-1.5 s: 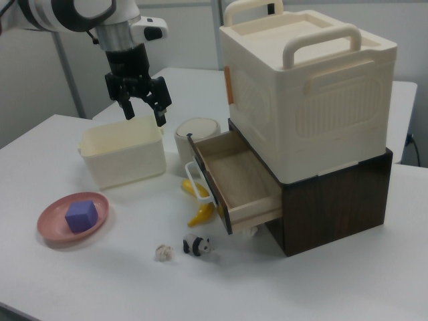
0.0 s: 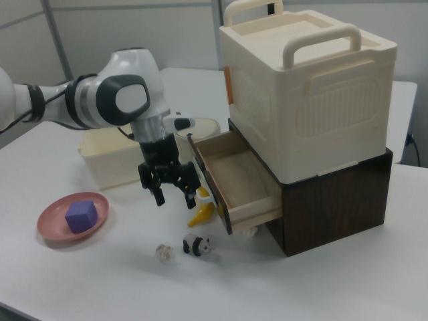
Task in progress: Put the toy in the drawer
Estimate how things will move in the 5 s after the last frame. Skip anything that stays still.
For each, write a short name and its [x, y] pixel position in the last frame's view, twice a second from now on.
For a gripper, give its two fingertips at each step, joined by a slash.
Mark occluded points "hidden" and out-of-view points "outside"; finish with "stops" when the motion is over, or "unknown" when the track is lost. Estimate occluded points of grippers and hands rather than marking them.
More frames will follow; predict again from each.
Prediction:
panda toy: [197, 245] [197, 245] [197, 245] [197, 245] [197, 247] [197, 249] [200, 254] [210, 265] [214, 270] stops
gripper: [192, 207]/[164, 205] [190, 224]/[162, 225] [195, 229]/[168, 230] [199, 232]/[172, 235] [200, 240]/[173, 243] [202, 247]/[178, 250] [194, 251]/[187, 252] [176, 241]/[169, 242] [183, 226]/[160, 229] [204, 234]/[180, 238] [218, 244]/[193, 248]

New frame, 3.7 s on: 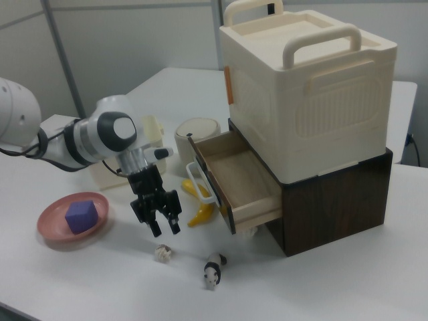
panda toy: [214, 270] [214, 270] [214, 270] [214, 270] [214, 270] [210, 267] [187, 249] [164, 230] [162, 196] [180, 162] [204, 156]
crumpled paper ball: [163, 253] [163, 253] [163, 253] [163, 253] [163, 253] [162, 253] [156, 251] [150, 249] stops
gripper: [177, 234]/[161, 237] [191, 230]/[167, 233] [213, 239]/[189, 244] [218, 247]/[193, 252] [224, 261]/[198, 267] [225, 264]/[198, 266] [217, 268]/[204, 269] [181, 250]/[169, 251] [162, 192]/[151, 190] [185, 161]/[176, 156] [214, 144]/[207, 137]

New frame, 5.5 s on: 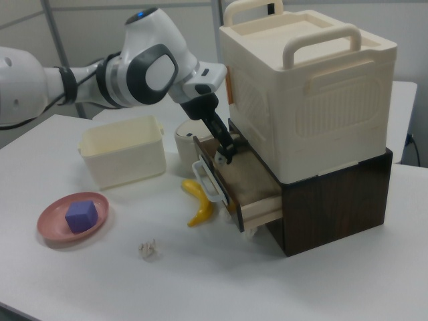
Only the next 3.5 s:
panda toy: [227, 151] [237, 170] [241, 177] stops
gripper: [235, 153]/[230, 146] [241, 157]/[230, 141] [238, 154]/[227, 138] [204, 148]/[194, 135] [166, 121]/[147, 112] [148, 108]/[126, 101] [164, 115]/[141, 108] [161, 117]/[138, 111]

